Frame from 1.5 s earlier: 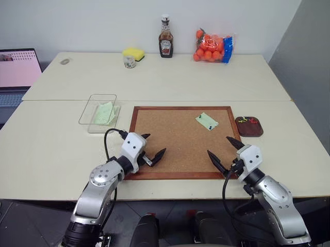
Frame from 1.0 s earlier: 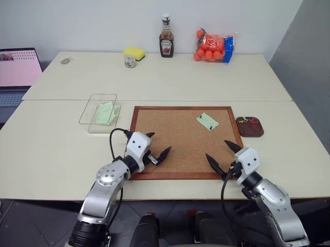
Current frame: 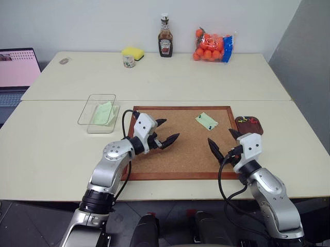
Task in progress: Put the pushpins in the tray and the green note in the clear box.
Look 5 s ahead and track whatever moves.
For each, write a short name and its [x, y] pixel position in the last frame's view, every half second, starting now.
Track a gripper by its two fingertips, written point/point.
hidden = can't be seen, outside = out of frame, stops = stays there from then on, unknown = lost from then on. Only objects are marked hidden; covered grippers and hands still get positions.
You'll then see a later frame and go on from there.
left gripper: [167, 119]/[180, 133] [169, 128]/[176, 136] [171, 137]/[172, 139] [171, 138]/[172, 139] [171, 138]/[172, 140] [171, 139]/[172, 140] [172, 139]/[173, 141] [174, 140]/[175, 142] stops
right gripper: [208, 138]/[229, 129] [201, 126]/[221, 118] [195, 113]/[214, 107] [195, 116]/[208, 112] [197, 115]/[205, 114] [200, 114]/[202, 113] [205, 107]/[207, 106] [228, 116]/[230, 115] [251, 126]/[253, 125] [241, 121]/[255, 117] [219, 119]/[233, 115]

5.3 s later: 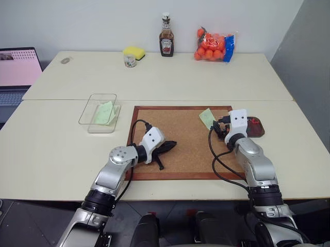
blue pushpin: [211, 127] [211, 127] [211, 127] [211, 127] [211, 127] [211, 127] [211, 127] hidden hidden hidden [209, 103]
right gripper: [213, 121]/[224, 119] [216, 123]/[218, 122] [216, 123]/[218, 122] [229, 114]/[231, 113] [248, 121]/[250, 120] [246, 125]/[255, 121] [232, 121]/[246, 117] [212, 123]/[227, 119] [206, 127]/[216, 124] [209, 127]/[213, 126] [209, 113]/[211, 112]

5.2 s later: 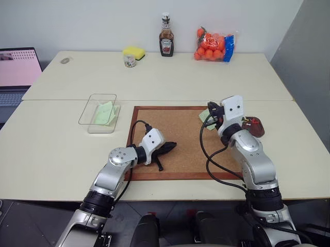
left gripper: [176, 143]/[177, 144] [175, 142]/[177, 144] [176, 142]/[177, 144] [176, 143]/[177, 144] [176, 143]/[177, 144] [177, 139]/[179, 142] [181, 123]/[188, 129] [185, 108]/[196, 117] [200, 116]/[212, 123] [205, 119]/[207, 120] [203, 114]/[204, 115]
right gripper: [208, 103]/[210, 102] [233, 115]/[235, 114] [252, 124]/[254, 123] [250, 124]/[255, 122] [241, 123]/[259, 118] [235, 124]/[256, 119] [224, 129]/[244, 120] [212, 133]/[233, 121] [214, 135]/[235, 123] [217, 137]/[239, 126] [217, 135]/[238, 124]

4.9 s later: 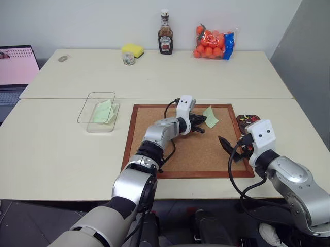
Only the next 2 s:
green paper note: [210, 117] [196, 101] [163, 105] [130, 108] [104, 111]
left gripper: [206, 117]/[207, 118] [192, 101]/[193, 102] [157, 102]/[159, 104] [122, 104]/[124, 105] [94, 102]/[96, 103]
right gripper: [218, 136]/[240, 125] [211, 133]/[232, 120] [193, 133]/[210, 116] [176, 134]/[188, 112] [161, 134]/[170, 109]

